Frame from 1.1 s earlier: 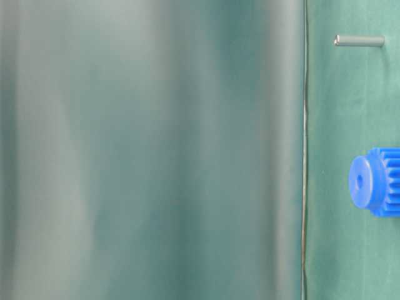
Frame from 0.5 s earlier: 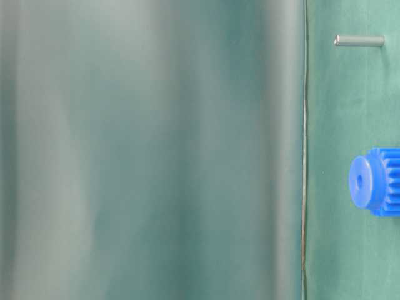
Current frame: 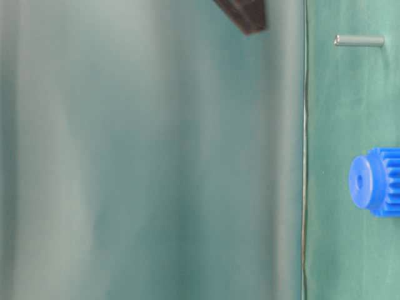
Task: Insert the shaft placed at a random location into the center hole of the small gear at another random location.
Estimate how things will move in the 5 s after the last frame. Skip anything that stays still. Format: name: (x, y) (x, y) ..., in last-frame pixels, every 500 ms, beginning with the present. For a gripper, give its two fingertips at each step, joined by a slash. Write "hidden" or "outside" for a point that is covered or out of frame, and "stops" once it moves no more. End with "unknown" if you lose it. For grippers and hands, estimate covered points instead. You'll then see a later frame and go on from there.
silver metal shaft: (359, 41) (359, 41) (359, 41) (351, 51) (332, 74) (313, 98) (300, 138) (296, 173) (309, 180) (331, 181) (309, 182)
black robot gripper: (261, 29)/(248, 32) (338, 45)/(319, 42) (343, 48)/(330, 45) (331, 59)/(325, 58) (311, 82)/(305, 81) (290, 105)/(286, 103) (275, 145)/(272, 142) (269, 181)/(267, 177) (281, 188)/(279, 184) (305, 189)/(302, 185) (282, 189)/(280, 186)

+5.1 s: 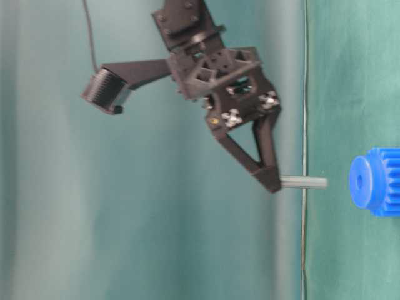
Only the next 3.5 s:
silver metal shaft: (302, 182) (319, 180) (336, 179) (337, 181) (338, 182) (350, 182) (370, 181) hidden
black robot gripper: (276, 189)/(273, 186) (292, 189)/(289, 185) (310, 190)/(308, 186) (311, 191)/(309, 187) (312, 192)/(310, 188) (325, 192)/(323, 187) (349, 189)/(345, 185) (356, 189)/(353, 184)

